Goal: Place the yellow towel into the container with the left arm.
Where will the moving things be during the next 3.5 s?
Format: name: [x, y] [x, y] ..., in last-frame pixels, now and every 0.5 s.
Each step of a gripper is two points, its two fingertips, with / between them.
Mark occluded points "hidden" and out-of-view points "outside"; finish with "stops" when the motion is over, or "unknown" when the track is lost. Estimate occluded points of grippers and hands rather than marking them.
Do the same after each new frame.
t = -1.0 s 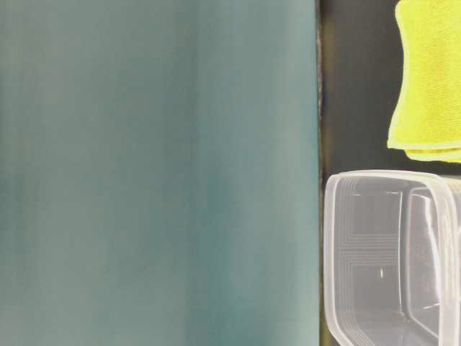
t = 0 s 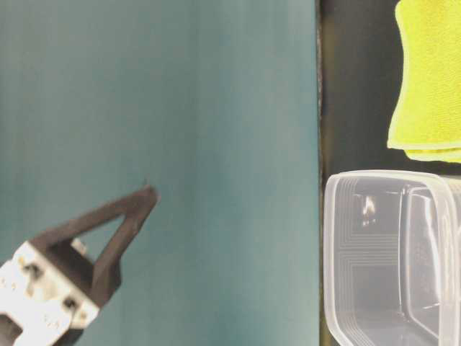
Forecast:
yellow towel: [430, 81] [430, 81] [430, 81] [435, 81] [319, 93] [259, 141] [275, 208] [285, 249]
black gripper: [152, 187]/[158, 195] [265, 98]/[269, 109] [446, 48]/[446, 60] [458, 42]/[458, 57] [311, 69]/[311, 80] [232, 132]/[232, 135] [250, 206]/[248, 202] [261, 252]/[258, 244]

